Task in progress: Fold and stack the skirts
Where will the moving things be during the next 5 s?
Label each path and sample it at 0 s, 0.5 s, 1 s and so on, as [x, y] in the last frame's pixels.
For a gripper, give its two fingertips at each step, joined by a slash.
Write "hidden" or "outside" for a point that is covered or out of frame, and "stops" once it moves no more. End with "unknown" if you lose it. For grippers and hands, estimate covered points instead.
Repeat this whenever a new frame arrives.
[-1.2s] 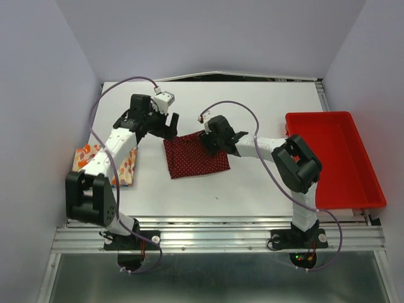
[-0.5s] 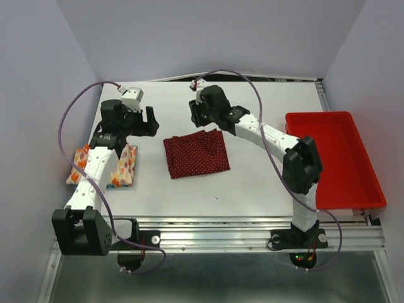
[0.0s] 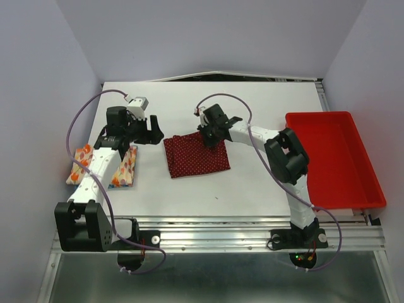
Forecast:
dark red polka-dot skirt: [196, 155] [201, 148] [201, 148] [201, 148] [201, 148] [201, 148] [199, 148] [193, 147] [192, 147] [189, 145] [173, 140]
robot's left gripper: [147, 133]/[163, 135] [144, 134]/[162, 134] [136, 135]/[153, 131] [139, 142]/[156, 138] [144, 145]/[160, 141] [144, 146]/[160, 143] [152, 154]/[167, 150] [168, 156]/[180, 152] [176, 155]/[185, 150] [178, 149]/[182, 147] [160, 136]/[161, 136]
robot's right gripper: [207, 143]/[207, 142] [192, 121]/[194, 120] [163, 144]/[169, 140] [172, 154]/[172, 154] [167, 150]/[174, 145] [168, 146]/[175, 141] [173, 141]/[173, 141] [168, 132]/[168, 132] [168, 133]/[168, 133] [169, 130]/[169, 130] [196, 119]/[213, 120]

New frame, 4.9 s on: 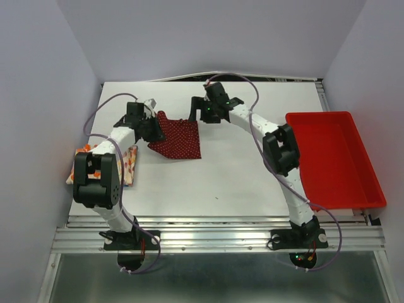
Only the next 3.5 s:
dark red polka-dot skirt: [177, 138] [152, 152] [134, 145] [115, 141] [111, 156] [104, 160] [100, 161] [100, 162]
robot's left gripper: [163, 138]/[164, 138] [146, 147]/[147, 147] [128, 142]/[130, 142] [109, 139]/[110, 139] [94, 152]/[96, 152] [81, 162]/[86, 162] [61, 144]/[80, 146] [86, 95]/[110, 104]
robot's right gripper: [189, 121]/[206, 122] [204, 120]/[221, 121] [202, 122]/[219, 122] [202, 122]/[218, 123] [202, 122]/[218, 123] [202, 125]/[219, 125] [203, 125]/[220, 123] [231, 111]/[248, 111]

